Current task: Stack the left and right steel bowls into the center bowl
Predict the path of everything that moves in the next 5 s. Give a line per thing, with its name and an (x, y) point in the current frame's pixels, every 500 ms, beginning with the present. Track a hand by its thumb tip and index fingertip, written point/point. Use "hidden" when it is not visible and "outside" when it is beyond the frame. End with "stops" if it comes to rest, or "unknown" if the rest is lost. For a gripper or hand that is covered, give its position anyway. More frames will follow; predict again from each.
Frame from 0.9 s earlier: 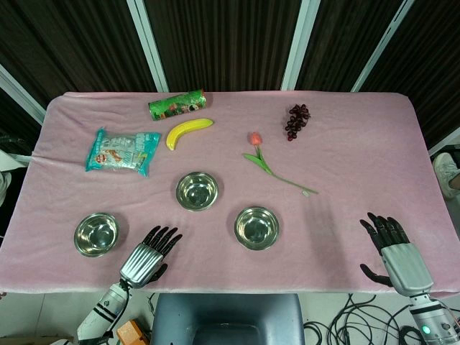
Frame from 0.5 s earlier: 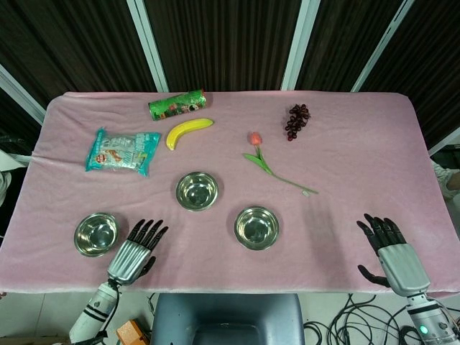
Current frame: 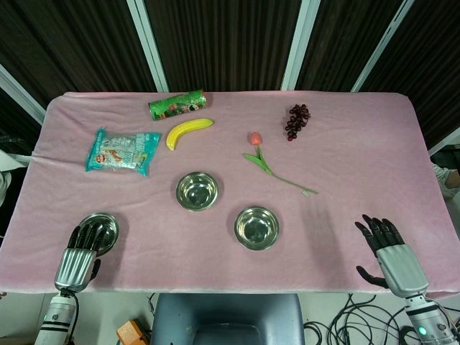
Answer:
steel bowl: (96, 234) (97, 233) (115, 210) (147, 189) (179, 185) (194, 189) stops
steel bowl: (257, 228) (257, 228) (257, 228) (257, 228) (257, 228) (257, 228) (257, 228) (257, 228) (261, 225) (254, 202) (209, 189)
left robot hand: (98, 259)/(104, 230) (102, 250)/(101, 236) (116, 228)/(113, 217) (143, 205)/(141, 196) (175, 203)/(177, 191) (191, 212)/(199, 185) (151, 231)/(161, 199) (93, 259)/(94, 226) (78, 265)/(78, 231) (76, 264)/(75, 230) (69, 261)/(66, 227)
right robot hand: (357, 267)/(356, 222) (359, 267)/(357, 222) (358, 267)/(356, 222) (361, 266)/(359, 221) (370, 263)/(371, 218) (369, 265)/(370, 220) (340, 262)/(334, 218) (273, 254)/(258, 211) (254, 243)/(240, 206) (242, 218)/(231, 181) (195, 206)/(184, 167)

